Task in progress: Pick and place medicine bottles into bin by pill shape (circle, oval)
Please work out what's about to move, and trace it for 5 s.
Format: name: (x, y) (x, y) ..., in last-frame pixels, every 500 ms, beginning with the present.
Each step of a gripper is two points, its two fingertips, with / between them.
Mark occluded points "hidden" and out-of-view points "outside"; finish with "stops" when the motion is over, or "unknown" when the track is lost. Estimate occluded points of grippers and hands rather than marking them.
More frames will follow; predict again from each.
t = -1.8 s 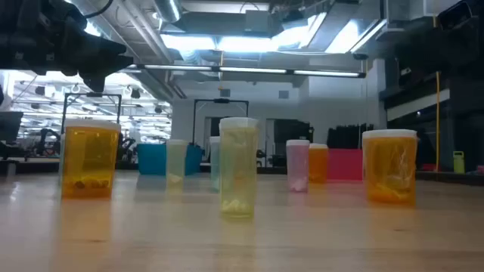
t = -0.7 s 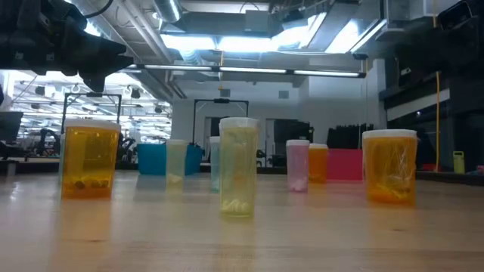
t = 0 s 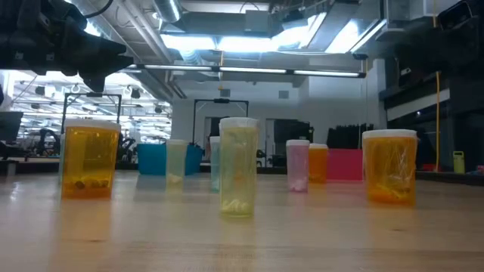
robot's right gripper: (412, 39)/(395, 49) (412, 39)/(396, 50) (405, 46)/(392, 60) (400, 52)/(388, 64) (398, 58)/(386, 70) (396, 75)/(387, 90) (398, 104)/(390, 117) (388, 117)/(381, 124) (391, 117)/(383, 125) (391, 117)/(383, 126) (374, 91)/(371, 100)

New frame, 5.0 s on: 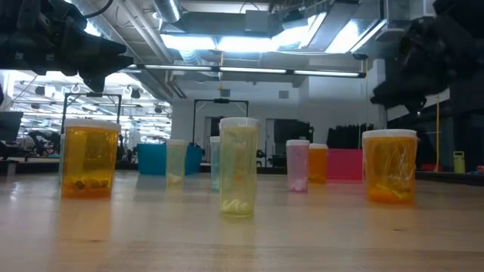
robot's right gripper: (374, 91)/(371, 100) (376, 56)/(371, 69) (380, 64)/(373, 78) (386, 70)/(378, 83) (382, 81)/(375, 92) (382, 80)/(375, 91) (387, 87)/(380, 98) (382, 72)/(376, 82) (382, 73)/(376, 83) (384, 76)/(378, 86) (371, 67)/(366, 76)

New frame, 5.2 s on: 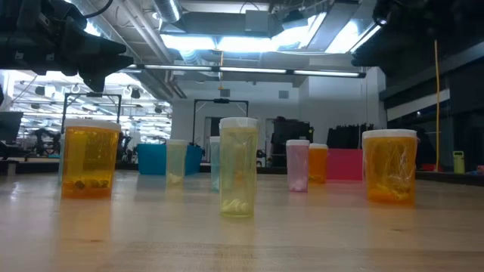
robot's right gripper: (354, 55)/(351, 65) (320, 57)/(319, 67) (304, 63)/(303, 71) (319, 84)/(318, 94) (324, 90)/(319, 95) (311, 82)/(310, 89) (307, 83)/(308, 89) (301, 78)/(304, 87) (324, 76)/(324, 90) (324, 107)/(308, 119) (324, 131)/(306, 139)

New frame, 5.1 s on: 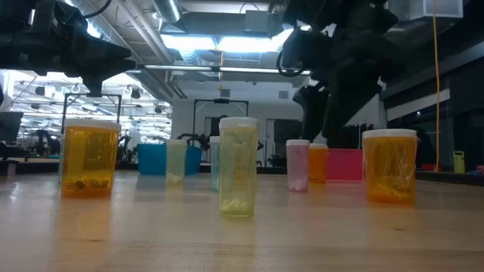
pink medicine bottle: (297, 165) (297, 165) (296, 164) (293, 164) (295, 148) (301, 123) (306, 102) hidden hidden hidden hidden
robot's right gripper: (324, 139)/(305, 146) (307, 155)/(291, 157) (297, 158)/(286, 159) (294, 158)/(287, 159) (286, 144)/(280, 145) (290, 111)/(286, 110) (308, 113)/(309, 113) (326, 145)/(328, 146) (326, 150)/(329, 150) (319, 128)/(323, 131) (294, 95)/(292, 104)

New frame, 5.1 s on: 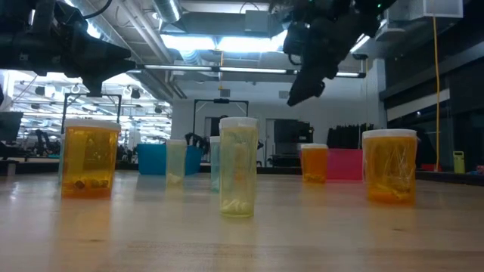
robot's left gripper: (135, 65)/(130, 56) (135, 64)/(130, 55) (134, 68)/(130, 58) (135, 63)/(131, 53) (135, 55)/(131, 44) (135, 56)/(131, 45) (135, 60)/(131, 49) (135, 60)/(131, 49) (134, 66)/(130, 58) (134, 71)/(130, 64) (134, 71)/(130, 65)
robot's right gripper: (290, 96)/(289, 105) (287, 70)/(284, 84) (261, 87)/(266, 94) (256, 118)/(264, 122) (273, 144)/(279, 145) (260, 164)/(264, 163) (260, 164)/(265, 160) (257, 164)/(260, 157) (243, 158)/(251, 154) (238, 156)/(247, 153) (239, 156)/(247, 153)

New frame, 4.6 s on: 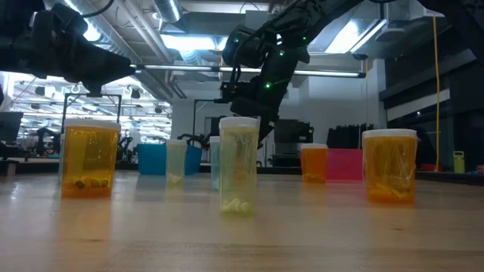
robot's left gripper: (134, 71)/(130, 64) (134, 71)/(130, 64) (135, 85)/(134, 80) stops
robot's right gripper: (238, 156)/(247, 153) (237, 155)/(245, 152) (233, 151)/(240, 148) (223, 139)/(230, 137) (237, 134)/(242, 133) (255, 122)/(260, 120) (266, 99)/(269, 101) (248, 92)/(254, 94) (255, 111)/(260, 115) (256, 147)/(261, 146) (240, 152)/(245, 149)

